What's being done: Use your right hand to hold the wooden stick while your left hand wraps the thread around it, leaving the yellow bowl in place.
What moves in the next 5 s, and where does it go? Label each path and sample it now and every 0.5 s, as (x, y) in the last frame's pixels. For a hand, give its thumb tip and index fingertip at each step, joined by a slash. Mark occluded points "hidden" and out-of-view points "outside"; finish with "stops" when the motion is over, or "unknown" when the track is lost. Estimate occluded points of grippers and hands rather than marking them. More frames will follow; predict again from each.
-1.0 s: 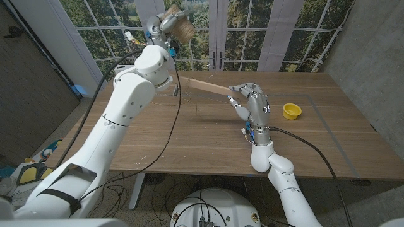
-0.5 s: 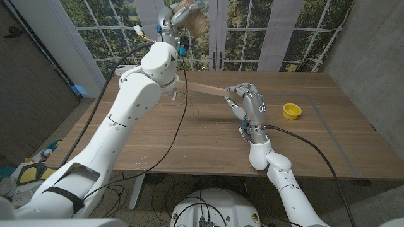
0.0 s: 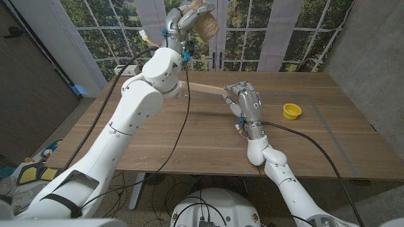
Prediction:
spool of twine: (202, 20) (209, 27) (208, 41) (200, 55) (191, 65) (182, 70) (173, 75) (170, 75) (172, 73) (173, 76) (175, 82)
wooden clip hanger: (202, 89) (206, 85) (213, 79) (217, 69) (220, 61) (225, 57) (229, 54) (227, 60) (224, 68) (224, 75) (224, 86)
left robot hand: (215, 7)/(197, 2) (221, 17)/(211, 10) (219, 31)/(213, 24) (210, 44)/(203, 39) (199, 54)/(191, 51) (189, 60)/(181, 57) (179, 66)/(171, 64) (179, 67)/(164, 62) (184, 69)/(163, 61) (185, 74)/(167, 62) (186, 82)/(170, 67)
right robot hand: (223, 95)/(223, 88) (226, 92)/(226, 84) (230, 86)/(231, 78) (237, 80)/(238, 72) (242, 76)/(244, 68) (246, 73)/(249, 65) (249, 71)/(253, 62) (247, 73)/(250, 65) (245, 79)/(246, 71) (244, 83)/(244, 74) (244, 90)/(243, 81)

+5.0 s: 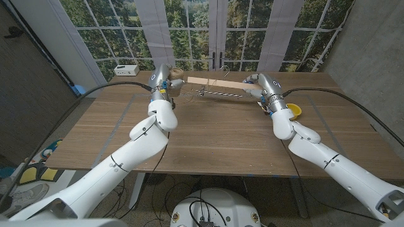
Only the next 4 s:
spool of twine: (175, 82) (175, 88) (175, 94) (173, 100) (170, 105) (167, 108) stops
wooden clip hanger: (224, 86) (222, 95) (218, 102) (216, 105) (217, 106) stops
left robot hand: (186, 82)/(170, 67) (186, 90)/(173, 74) (184, 95)/(174, 80) (184, 97)/(176, 86) (184, 97)/(178, 88) (187, 96)/(178, 81) (189, 90)/(176, 75) (184, 79)/(170, 68) (179, 70)/(169, 61)
right robot hand: (244, 90)/(243, 81) (241, 96)/(240, 88) (237, 101)/(235, 93) (236, 104)/(234, 96) (235, 104)/(233, 95) (233, 102)/(232, 93) (229, 97)/(230, 91) (230, 90)/(230, 86) (239, 90)/(235, 78)

